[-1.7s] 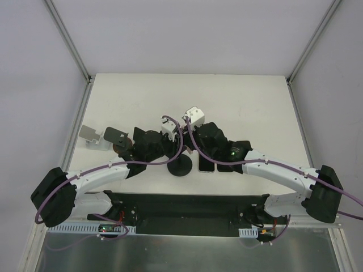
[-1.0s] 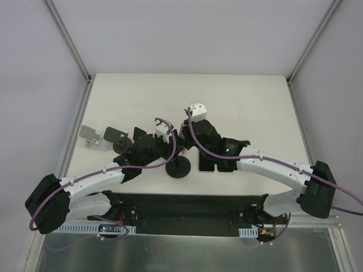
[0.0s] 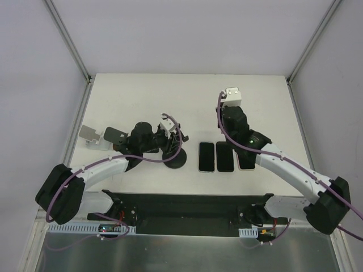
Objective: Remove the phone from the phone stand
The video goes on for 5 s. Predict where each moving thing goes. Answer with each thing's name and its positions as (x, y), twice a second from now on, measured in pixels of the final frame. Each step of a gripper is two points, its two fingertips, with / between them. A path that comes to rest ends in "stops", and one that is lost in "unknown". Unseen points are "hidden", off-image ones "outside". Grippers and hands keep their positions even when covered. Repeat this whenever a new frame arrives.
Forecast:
phone in pink case: hidden (231, 130) (232, 129) (227, 126) (221, 121) (219, 118) (217, 117) (213, 124) (211, 115) (212, 118) (212, 120)
black round-base clamp phone stand: (175, 148) (176, 140) stops
robot's left gripper: (180, 138)/(182, 142) (181, 128)/(183, 132) (176, 124)/(182, 137) (177, 108)/(191, 128) (208, 116)/(219, 138) (214, 116)/(222, 131) (215, 118)/(215, 119) (212, 123)/(213, 124) (208, 119)/(208, 120) (210, 124)/(211, 125) (209, 126)/(210, 126)
robot's right gripper: (222, 111)/(224, 110) (231, 122)/(233, 121) (233, 123)/(235, 122) (233, 114)/(235, 114) (224, 113)/(226, 113) (222, 113)/(224, 114) (222, 108)/(229, 111) (220, 101)/(239, 104) (212, 110)/(232, 105) (205, 109)/(224, 104) (205, 112)/(224, 109)

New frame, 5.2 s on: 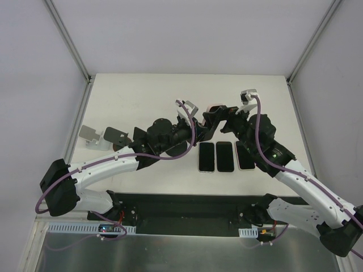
phone in pink case: (212, 121) (213, 121) (224, 125) (255, 138) (265, 148) (265, 151) stops
robot's left gripper: (209, 126)/(210, 127) (209, 126)/(209, 127) (193, 113)/(206, 123) (151, 114)/(168, 123) (128, 118)/(149, 126) (129, 119)/(150, 127) (129, 119)/(150, 127) (129, 119)/(150, 127) (128, 119)/(149, 127) (118, 121)/(141, 125) (77, 122)/(104, 120)
robot's right gripper: (204, 113)/(223, 110) (200, 116)/(215, 113) (214, 118)/(230, 113) (250, 129)/(267, 128) (259, 144)/(275, 141) (257, 147)/(271, 144) (258, 149)/(272, 146) (258, 150)/(273, 147) (256, 149)/(273, 146) (271, 118)/(294, 118) (302, 127)/(332, 133)

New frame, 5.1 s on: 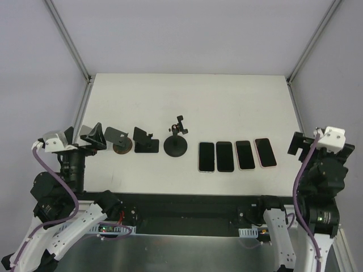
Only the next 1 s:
robot's left gripper: (71, 125)/(98, 122) (64, 135)/(89, 129) (69, 136)/(93, 130)
robot's right gripper: (302, 134)/(333, 141) (304, 152)/(337, 161) (306, 161)/(339, 170)

